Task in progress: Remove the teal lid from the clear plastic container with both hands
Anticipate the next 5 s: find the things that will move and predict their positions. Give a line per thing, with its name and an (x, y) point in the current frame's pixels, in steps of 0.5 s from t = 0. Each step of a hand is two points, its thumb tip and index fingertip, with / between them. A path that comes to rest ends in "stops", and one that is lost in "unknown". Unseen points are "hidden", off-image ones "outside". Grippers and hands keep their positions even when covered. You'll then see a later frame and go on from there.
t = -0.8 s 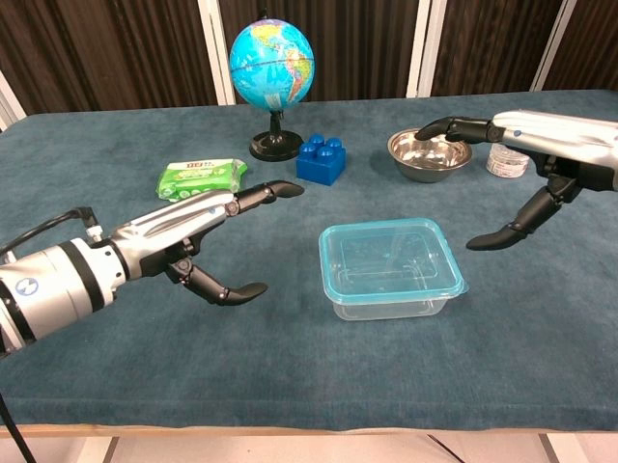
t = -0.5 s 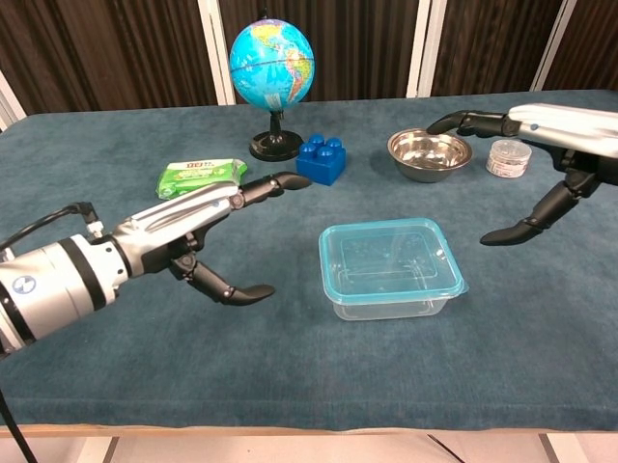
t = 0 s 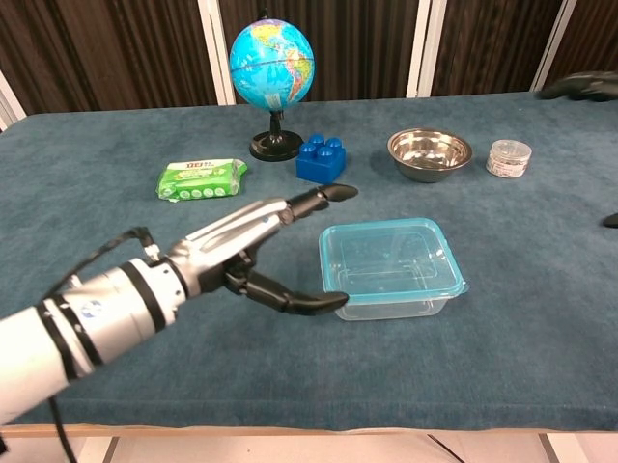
teal plastic lid: (390, 260) (399, 261) (399, 261) (399, 262) (398, 265) (398, 266) (399, 271) (397, 279) (395, 282) stops
clear plastic container: (389, 271) (398, 272) (398, 271) (398, 272) (397, 276) (397, 277) (398, 281) (396, 289) (394, 293) stops
left robot hand: (347, 297)/(356, 192) (376, 334)/(382, 220) (376, 331)/(385, 215) (377, 327)/(389, 218) (378, 323)/(393, 240) (379, 324)/(393, 241) (378, 330)/(394, 246) (375, 339)/(392, 253) (374, 343)/(391, 256) stops
right robot hand: (604, 223)/(539, 95) outside outside outside outside (562, 261)/(514, 195) (493, 301)/(464, 255) (475, 323)/(448, 278) (462, 331)/(443, 291) (456, 327)/(442, 287) (456, 316)/(444, 276)

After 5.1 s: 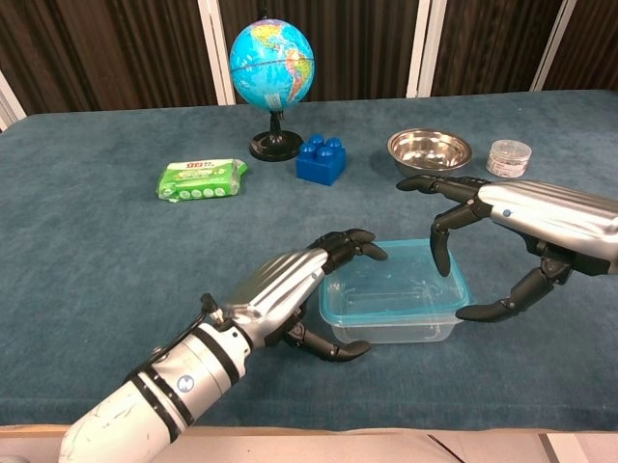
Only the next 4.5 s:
teal plastic lid: (392, 281) (385, 278) (379, 277) (378, 276) (380, 274) (402, 239) (435, 184) (489, 219) (495, 262) (495, 262)
clear plastic container: (391, 292) (384, 290) (380, 291) (379, 291) (380, 288) (396, 290) (398, 304) stops
left robot hand: (369, 344)/(386, 258) (362, 343)/(380, 257) (357, 343)/(375, 258) (352, 343)/(374, 258) (352, 340)/(375, 256) (351, 316)/(354, 204) (297, 276)/(298, 176) (256, 266)/(260, 170) (232, 261)/(238, 170) outside
right robot hand: (457, 313)/(445, 274) (444, 303)/(431, 261) (434, 292)/(420, 250) (425, 291)/(408, 253) (424, 296)/(414, 275) (427, 262)/(458, 252) (459, 204)/(497, 195) (507, 243)/(471, 170) (572, 302)/(477, 200) outside

